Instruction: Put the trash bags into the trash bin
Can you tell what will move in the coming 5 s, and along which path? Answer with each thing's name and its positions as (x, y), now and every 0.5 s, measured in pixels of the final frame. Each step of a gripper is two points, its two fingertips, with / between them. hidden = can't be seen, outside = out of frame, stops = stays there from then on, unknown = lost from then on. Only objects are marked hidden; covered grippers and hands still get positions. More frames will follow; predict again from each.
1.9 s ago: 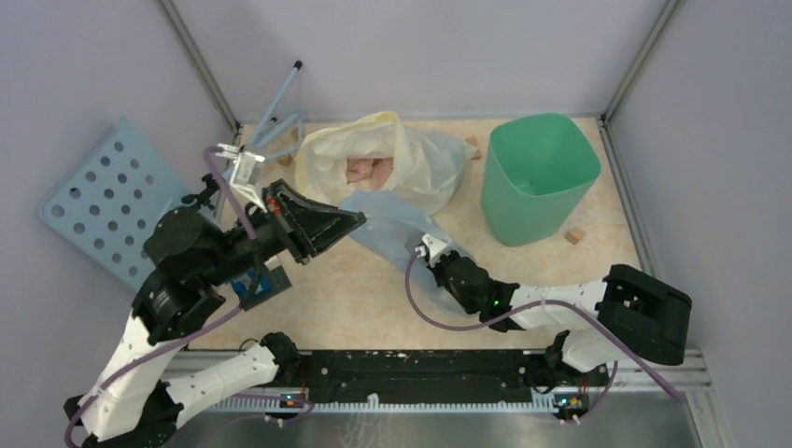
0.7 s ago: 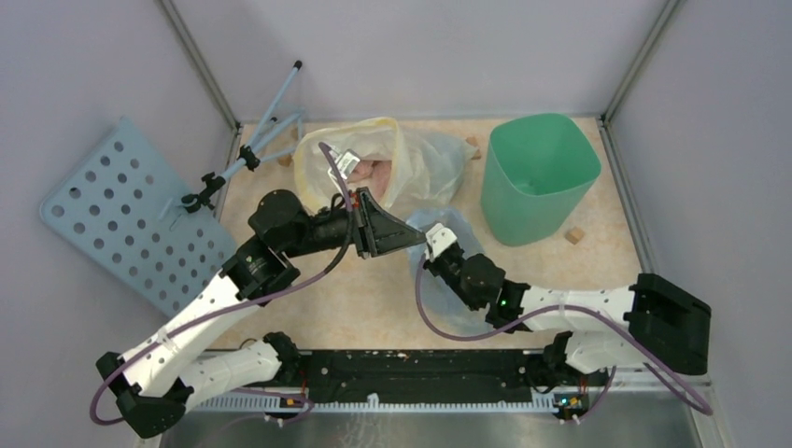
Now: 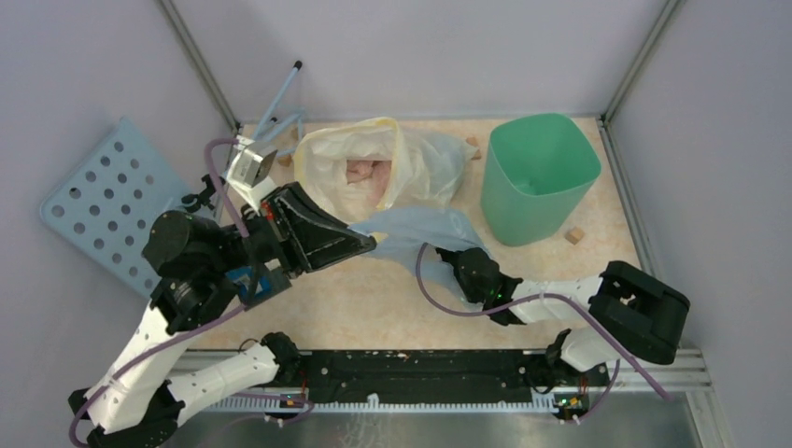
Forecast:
blue translucent trash bag: (432, 248) (439, 256) (442, 258) (431, 248) (425, 253) (420, 252) (418, 253) (421, 252) (420, 257) (434, 275) (457, 285)
robot's left gripper: (374, 239)/(374, 239) (389, 216)/(389, 216) (402, 203)/(402, 203) (381, 190)/(381, 190) (372, 192)/(372, 192) (370, 194)/(370, 194) (368, 197)/(368, 197) (354, 221)/(357, 221) (328, 223)/(355, 224) (309, 218)/(328, 219) (389, 252)/(389, 252)
robot's right gripper: (443, 229)/(444, 229) (428, 243)/(434, 238) (429, 267)/(444, 249) (436, 295)/(451, 272) (460, 295)/(487, 276) (446, 317)/(473, 298) (453, 320)/(455, 319) (463, 298)/(463, 298) (469, 274)/(469, 274) stops

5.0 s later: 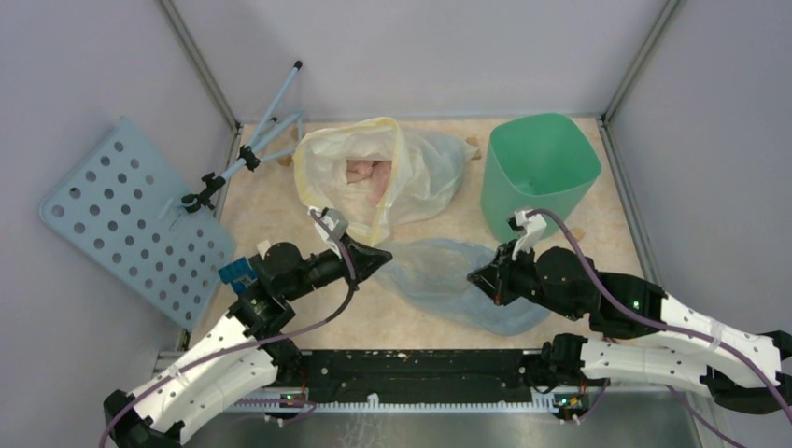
blue translucent trash bag: (458, 285) (458, 288) (452, 292) (437, 294) (445, 293) (464, 284) (478, 282) (462, 280) (449, 278) (425, 278) (438, 286)
robot's left gripper: (391, 254)/(391, 254) (423, 264)/(423, 264) (445, 277)/(445, 277) (453, 281)/(453, 281) (466, 285)/(466, 285) (473, 291)/(473, 291) (471, 288)/(471, 288) (442, 293)/(442, 293) (428, 288)/(428, 288) (447, 277)/(447, 277) (468, 268)/(468, 268)
robot's right gripper: (469, 274)/(469, 274) (464, 272)/(464, 272) (450, 272)/(451, 272) (442, 275)/(442, 274) (427, 282)/(427, 282) (425, 288)/(425, 288) (432, 277)/(432, 276) (453, 260)/(454, 260) (485, 240)/(486, 240) (453, 248)/(453, 247) (437, 253)/(437, 252)

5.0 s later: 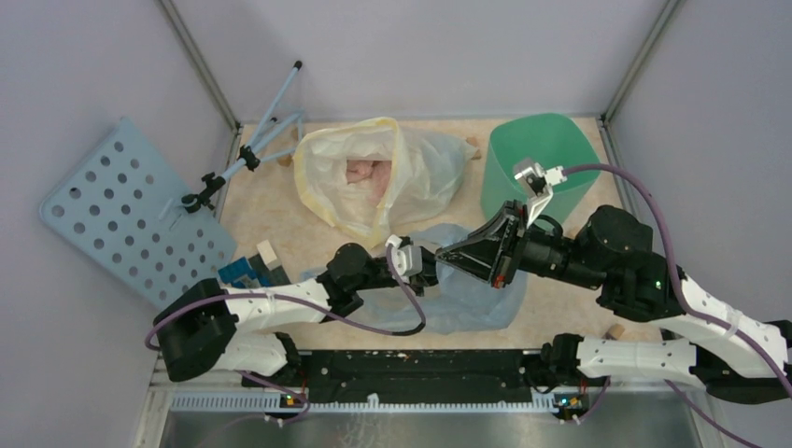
blue translucent trash bag: (439, 287) (430, 287) (476, 266) (461, 281) (466, 297) (476, 292) (476, 279) (471, 284) (462, 285) stops
robot's left gripper: (469, 269)/(469, 269) (487, 288)/(487, 288) (501, 294)/(501, 294) (495, 283)/(495, 283) (498, 299)/(498, 299) (497, 298)/(497, 298) (476, 300)/(476, 300) (463, 274)/(467, 287) (372, 237)/(403, 253) (345, 231)/(376, 228) (357, 241)/(367, 239)
robot's right gripper: (437, 252)/(437, 252) (425, 251)/(425, 251) (413, 252)/(413, 252) (430, 246)/(430, 246) (419, 253)/(419, 252) (402, 272)/(402, 271) (446, 242)/(446, 242) (467, 219)/(467, 219) (473, 220)/(473, 220) (458, 231)/(458, 231) (459, 231)/(459, 231)

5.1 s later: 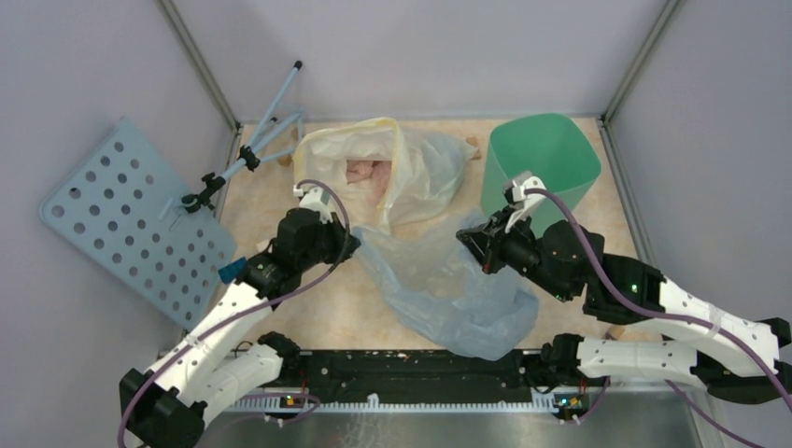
blue translucent trash bag: (455, 286) (406, 232) (409, 237) (404, 252) (390, 251) (384, 256) (384, 246) (385, 243) (391, 242) (402, 244) (398, 243)
robot's left gripper: (358, 241)/(358, 241) (329, 175)/(329, 175) (345, 183)/(345, 183) (349, 181)/(349, 181) (349, 178)/(349, 178) (352, 180)/(352, 180) (323, 171)/(323, 171) (300, 163)/(300, 163) (330, 181)/(330, 181) stops
robot's right gripper: (459, 231)/(459, 231) (475, 228)/(475, 228) (460, 237)/(486, 224) (439, 229)/(457, 213) (413, 254)/(413, 254) (384, 263)/(384, 262) (408, 276)/(409, 276) (441, 284)/(442, 284) (421, 272)/(425, 268) (420, 252)/(447, 233) (480, 240)/(509, 241)

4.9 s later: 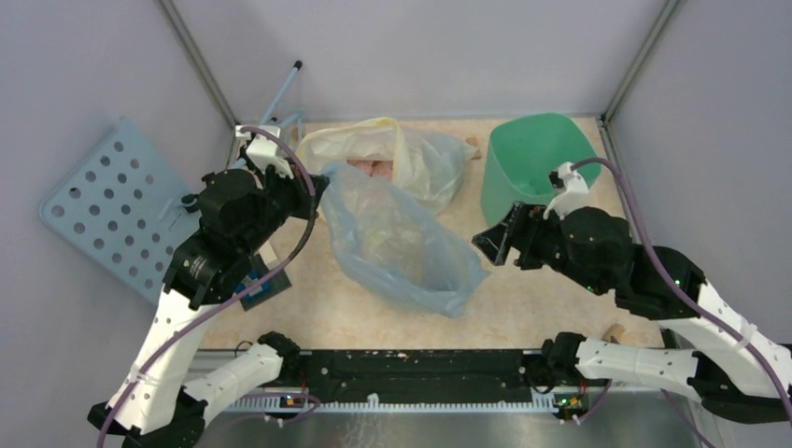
blue translucent trash bag: (398, 243) (391, 243) (387, 246) (389, 244) (403, 234) (420, 209) (416, 224) (412, 238) stops
robot's left gripper: (326, 178)/(326, 178) (328, 180)/(328, 180) (327, 181)/(327, 181) (319, 183)/(319, 183) (325, 176)/(325, 176) (309, 179)/(347, 179) (362, 190)/(380, 220) (386, 195)/(400, 220) (400, 200)/(408, 218) (403, 213)/(403, 213) (400, 205)/(400, 205)
robot's right gripper: (475, 237)/(505, 236) (459, 282)/(485, 282) (426, 269)/(437, 270) (477, 209)/(478, 209) (466, 209)/(466, 209) (447, 188)/(447, 188) (427, 192)/(427, 192) (410, 199)/(411, 199) (401, 200)/(402, 200) (400, 199)/(401, 199) (428, 208)/(445, 207)

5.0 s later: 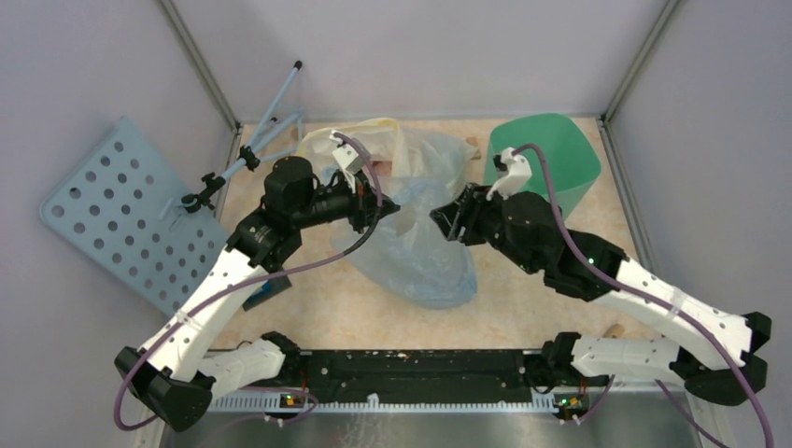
robot's left gripper: (399, 205)/(399, 205) (398, 202)/(398, 202) (397, 202)/(397, 202) (380, 178)/(380, 178) (355, 146)/(355, 146) (342, 135)/(342, 135) (392, 154)/(392, 154) (407, 162)/(407, 162) (416, 164)/(416, 164) (411, 152)/(411, 152) (400, 146)/(419, 152)
robot's right gripper: (433, 210)/(450, 209) (463, 265)/(485, 267) (473, 288)/(475, 288) (477, 293)/(477, 293) (485, 297)/(485, 297) (484, 301)/(491, 302) (465, 277)/(490, 267) (429, 236)/(458, 208) (400, 213)/(430, 182) (385, 206)/(421, 180) (407, 182)/(408, 182)

